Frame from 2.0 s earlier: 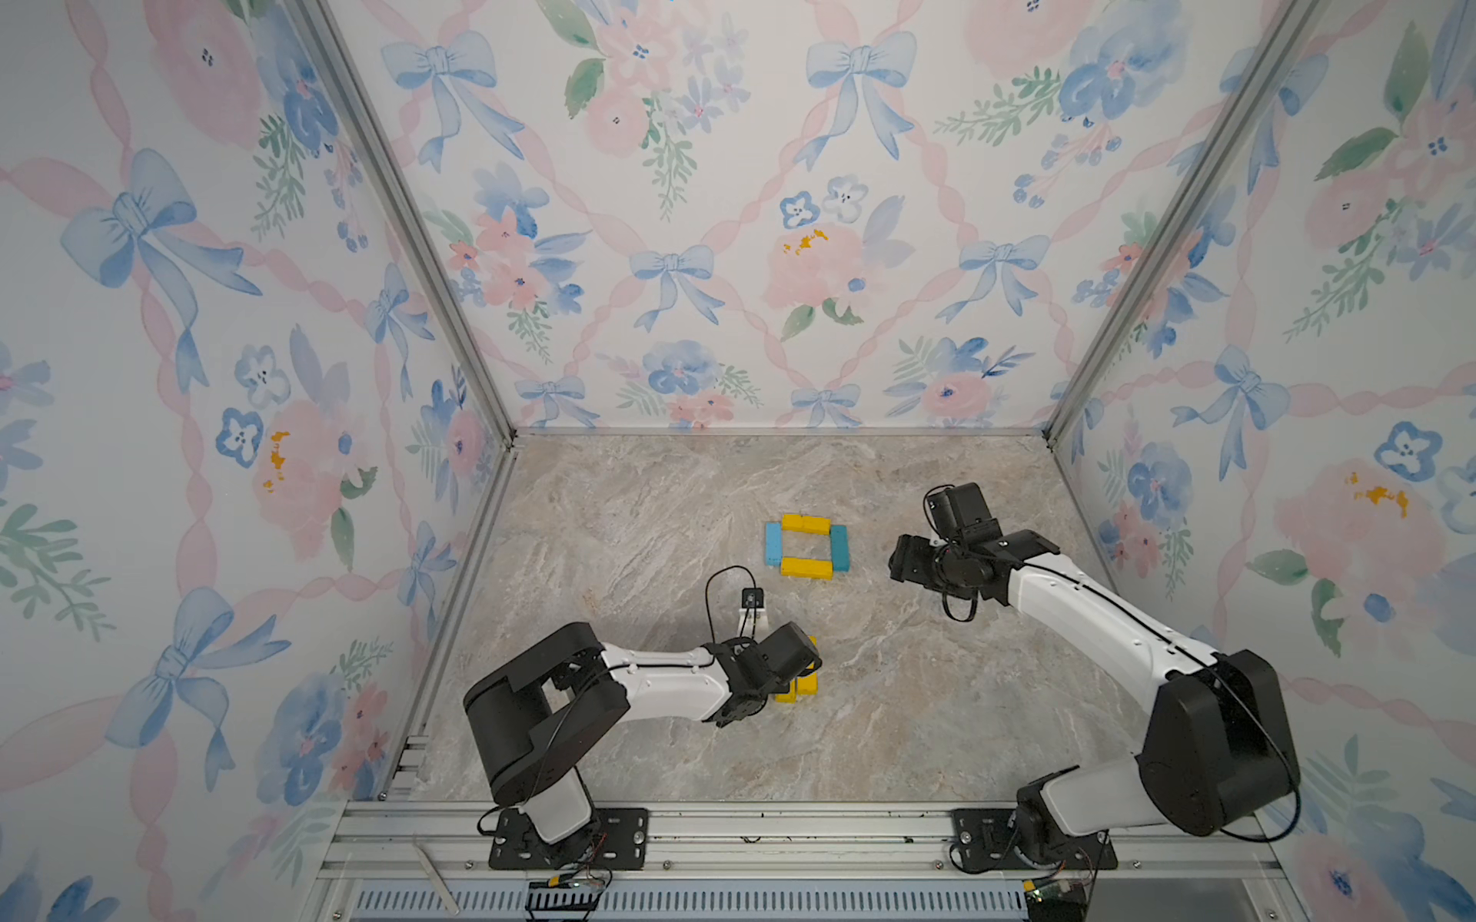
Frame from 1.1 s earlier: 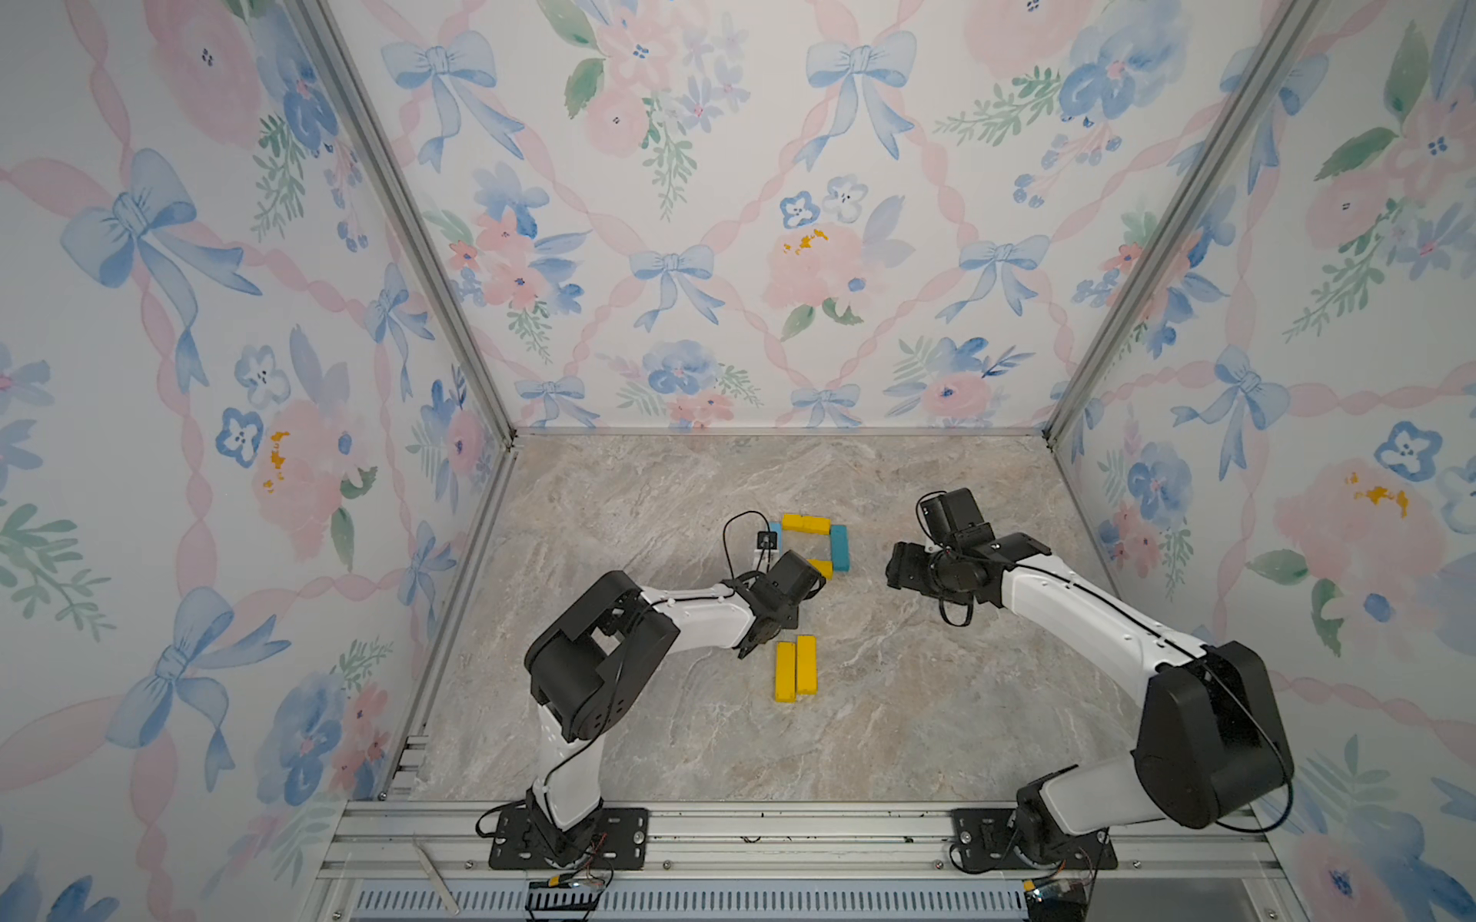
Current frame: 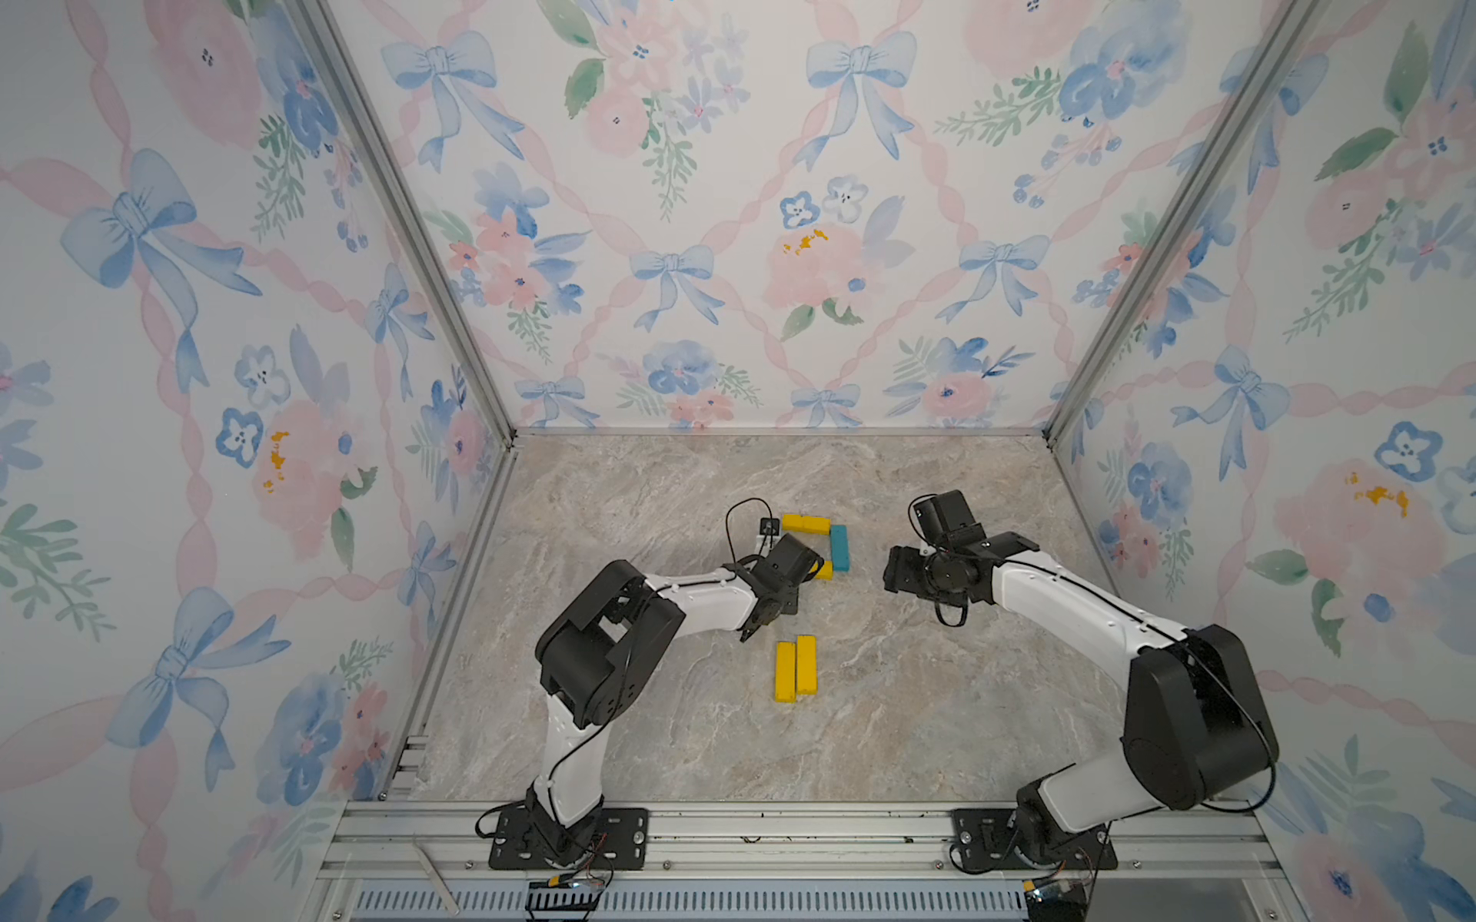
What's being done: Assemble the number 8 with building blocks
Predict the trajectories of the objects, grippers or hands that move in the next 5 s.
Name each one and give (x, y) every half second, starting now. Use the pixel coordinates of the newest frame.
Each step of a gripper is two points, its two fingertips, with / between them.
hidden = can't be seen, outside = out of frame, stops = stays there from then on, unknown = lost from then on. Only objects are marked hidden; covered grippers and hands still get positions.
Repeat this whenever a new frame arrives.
robot's left gripper: (761, 585)/(777, 586) (756, 582)/(783, 583) (756, 573)/(787, 575) (752, 583)/(780, 584) (751, 591)/(775, 593) (756, 589)/(777, 591) (760, 588)/(780, 589) (762, 587)/(782, 587) (751, 577)/(784, 577) (690, 556)/(724, 551) (706, 587)/(739, 586)
robot's right gripper: (886, 577)/(927, 586) (883, 576)/(925, 585) (879, 578)/(921, 586) (877, 582)/(918, 589) (876, 582)/(917, 590) (876, 583)/(917, 590) (875, 585)/(917, 592) (875, 585)/(917, 592) (862, 597)/(901, 597) (824, 656)/(861, 638) (809, 689)/(845, 672)

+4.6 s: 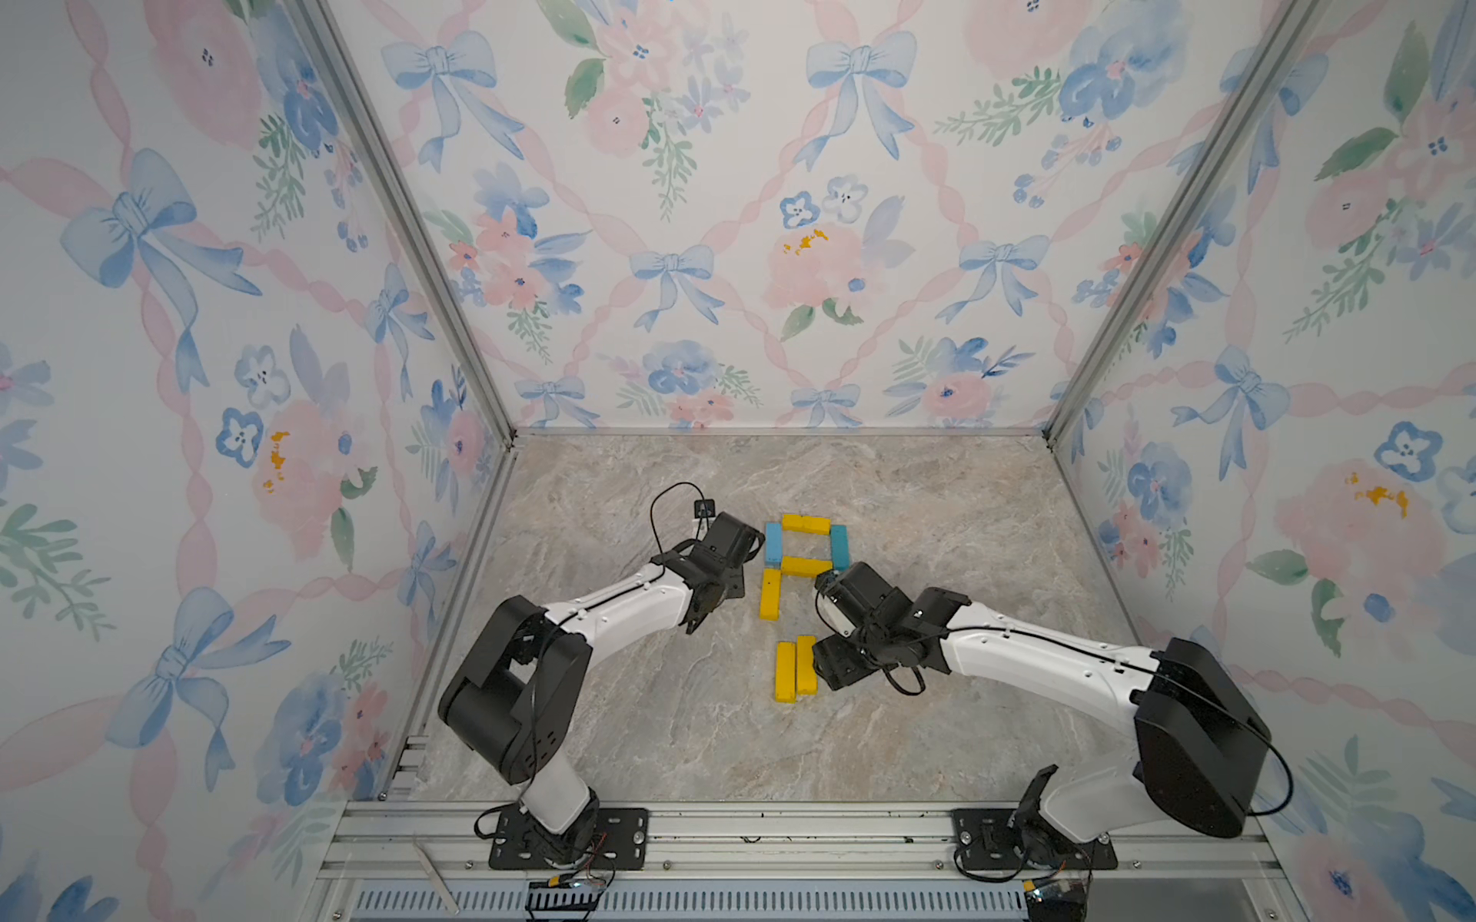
yellow rectangular block: (807, 664) (807, 664) hidden hidden (819, 657) (821, 650) (822, 644) (818, 644) (814, 641) stops
robot's right gripper: (817, 668)/(853, 649) (807, 687)/(843, 672) (799, 679)/(832, 671) (813, 675)/(842, 662) (826, 679)/(843, 665) (842, 672)/(853, 656) (847, 651)/(864, 626) (830, 666)/(845, 641) (825, 648)/(833, 623) (819, 654)/(823, 634) (821, 639)/(823, 629)

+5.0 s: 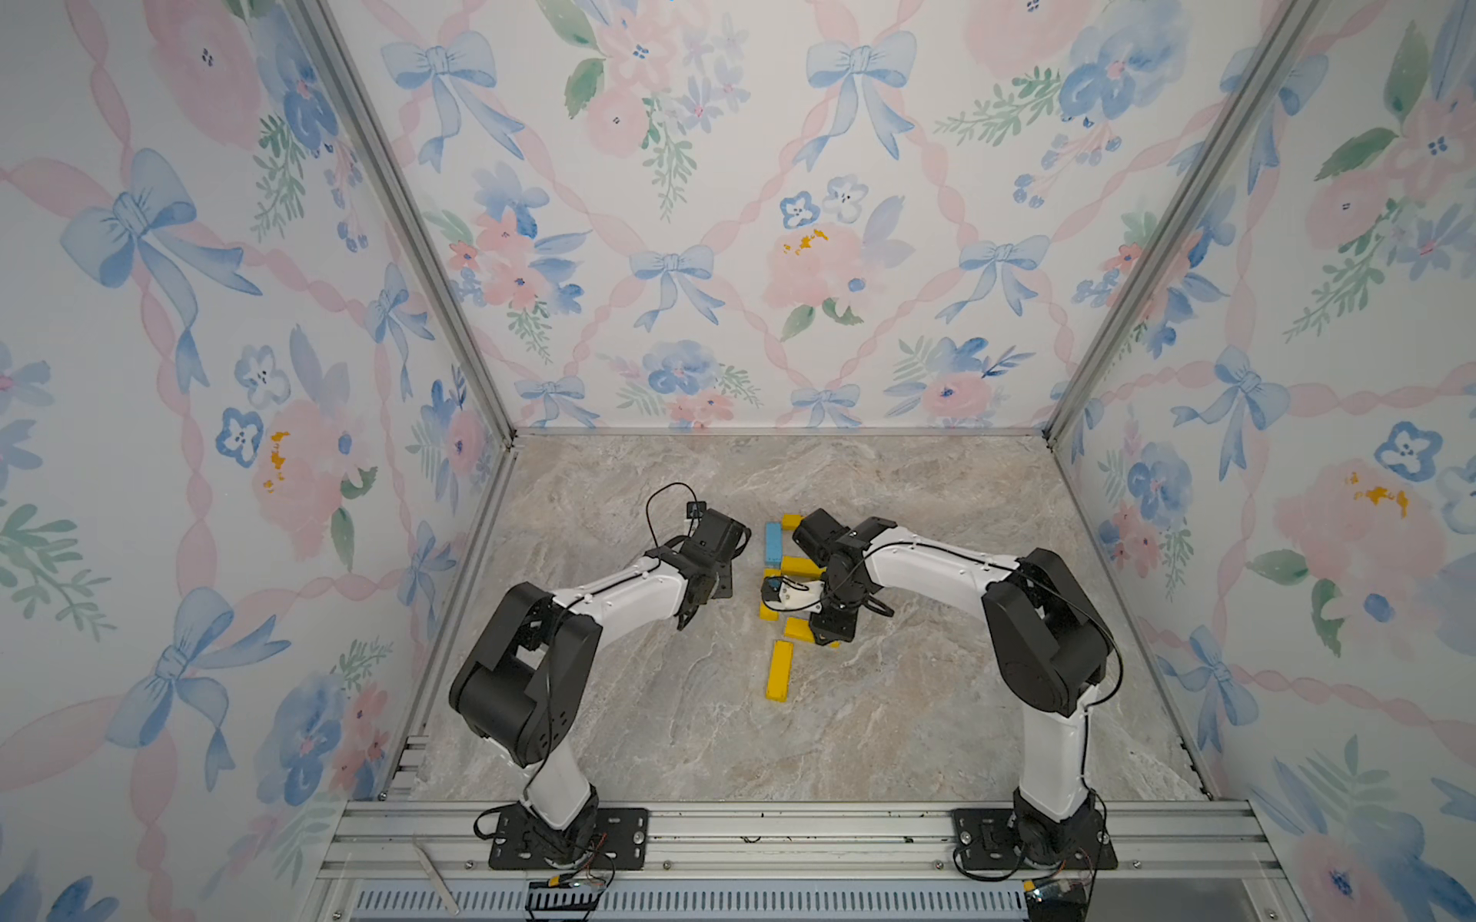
robot's left gripper: (685, 576)/(717, 574) (682, 574)/(714, 572) (677, 572)/(709, 569) (678, 570)/(710, 567) (677, 570)/(709, 567) (676, 569)/(708, 565) (676, 569)/(708, 566) (695, 572)/(727, 570) (740, 582)/(771, 584) (753, 584)/(783, 587) (759, 588)/(782, 590)
robot's right gripper: (821, 639)/(823, 629) (818, 632)/(820, 621) (818, 626)/(818, 615) (818, 625)/(818, 613) (816, 624)/(816, 613) (815, 626)/(815, 610) (807, 621)/(807, 596) (807, 582)/(813, 554) (876, 514)/(896, 498) stops

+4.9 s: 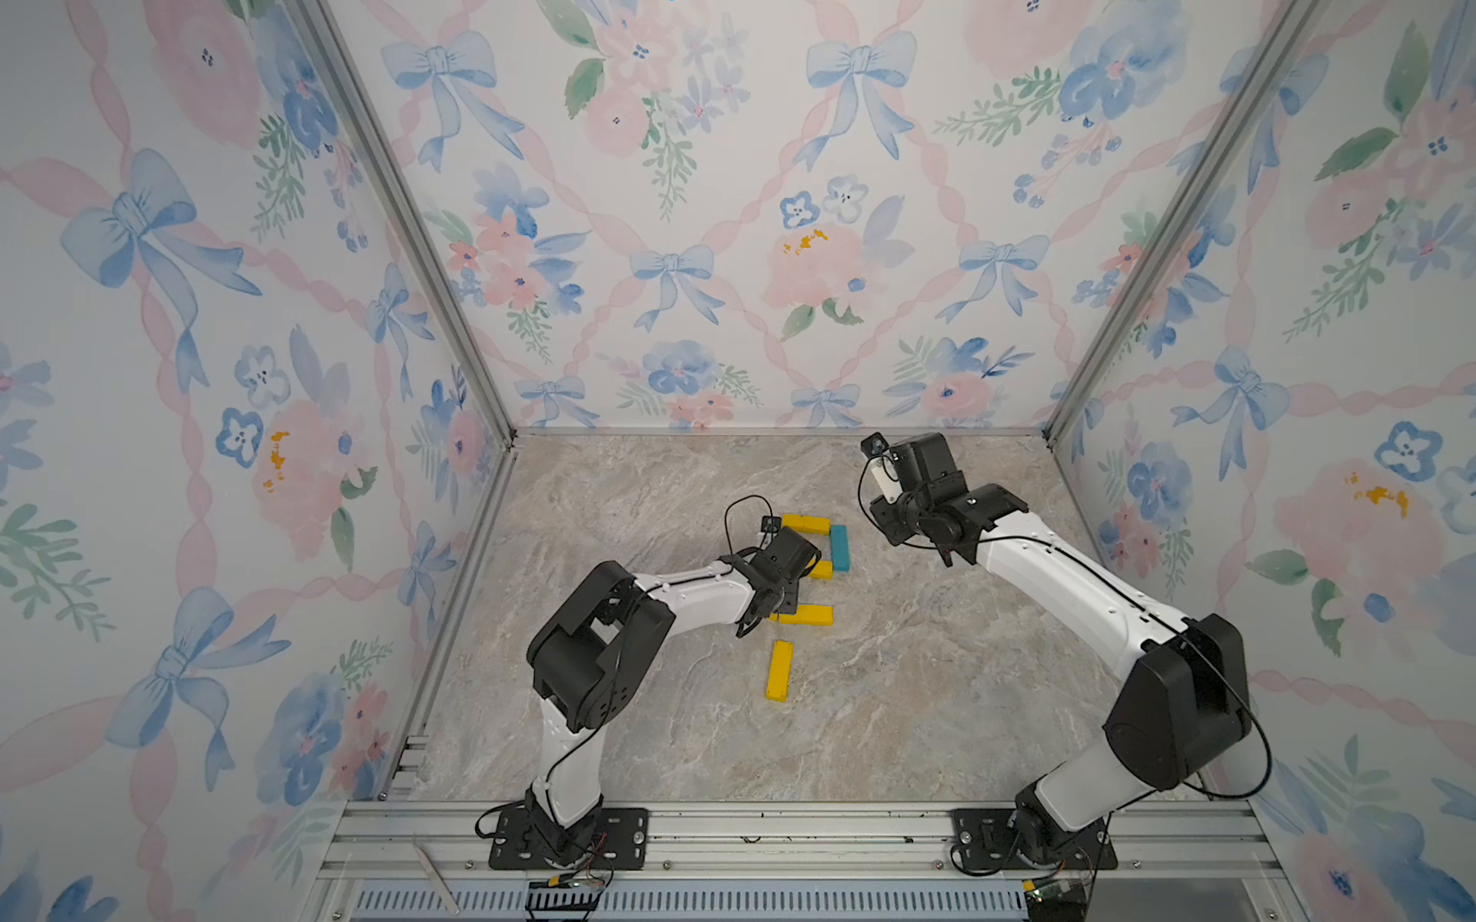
robot's left gripper: (758, 588)/(783, 590) (759, 591)/(781, 593) (762, 590)/(779, 591) (762, 590)/(779, 591) (758, 588)/(776, 588) (763, 584)/(780, 584) (762, 585)/(782, 585) (759, 581)/(787, 582) (686, 534)/(718, 528) (672, 557)/(703, 551) (668, 561)/(699, 556)
robot's right gripper: (883, 508)/(904, 494) (883, 509)/(904, 496) (883, 509)/(904, 496) (882, 510)/(903, 497) (882, 510)/(903, 497) (881, 511)/(902, 498) (880, 512)/(901, 499) (877, 516)/(897, 503) (846, 559)/(877, 550) (788, 662)/(826, 656) (764, 674)/(800, 670)

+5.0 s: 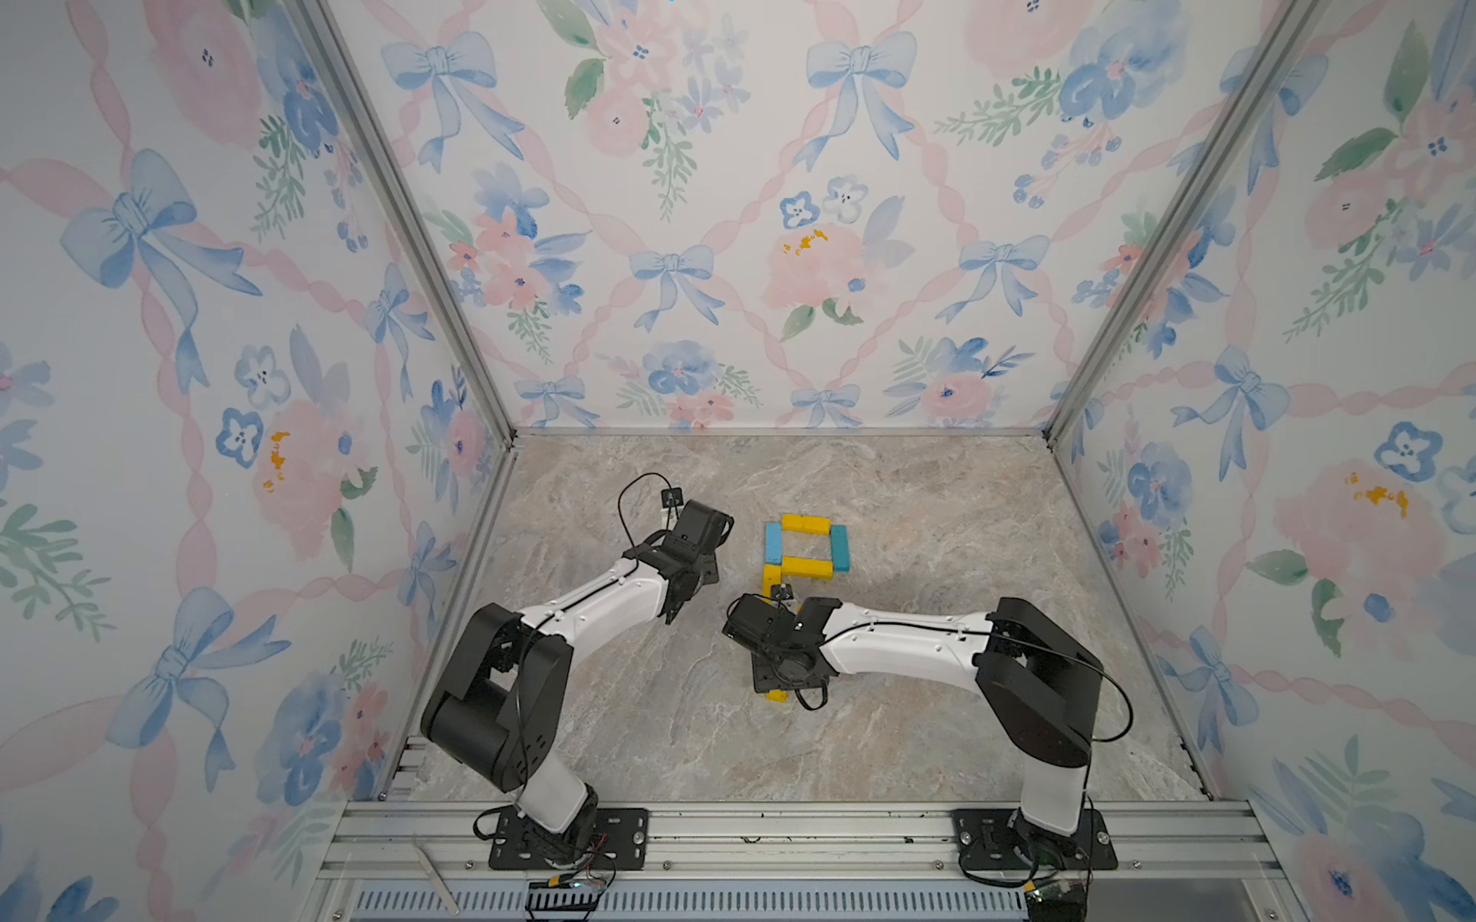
yellow rectangular block: (779, 671) (780, 671) (782, 671) (803, 678) (870, 611) (870, 599) (856, 601) (848, 597) stops
robot's right gripper: (764, 674)/(800, 670) (764, 673)/(791, 671) (770, 664)/(787, 664) (792, 669)/(807, 669) (862, 602)/(876, 603) (863, 588)/(876, 588) (849, 596)/(862, 596) (839, 589)/(852, 590) (831, 590)/(850, 591) (825, 592)/(846, 592) (827, 570)/(883, 571)

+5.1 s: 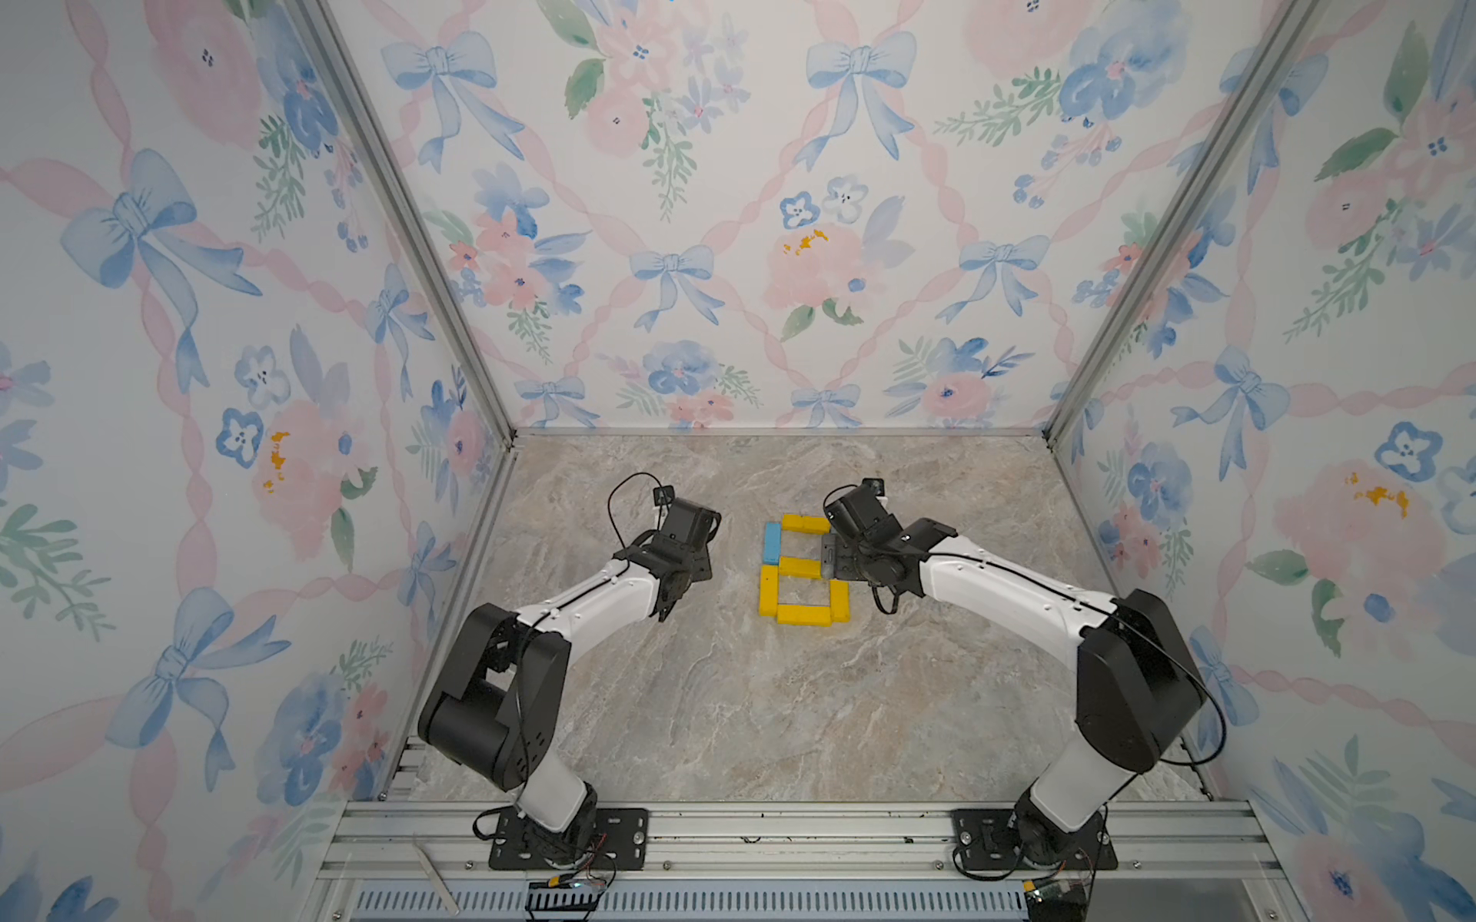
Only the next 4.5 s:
robot's left gripper: (664, 558)/(695, 553) (672, 568)/(702, 563) (667, 563)/(696, 558) (665, 563)/(695, 558) (665, 563)/(694, 558) (663, 564)/(693, 559) (653, 558)/(686, 551) (548, 559)/(603, 536) (562, 563)/(621, 553) (570, 560)/(628, 554)
robot's right gripper: (832, 555)/(889, 557) (855, 528)/(891, 529) (838, 535)/(871, 536) (825, 543)/(857, 543) (813, 547)/(845, 546) (810, 544)/(844, 544) (820, 537)/(871, 534) (955, 500)/(1020, 504) (970, 578)/(1029, 587) (950, 548)/(1006, 551)

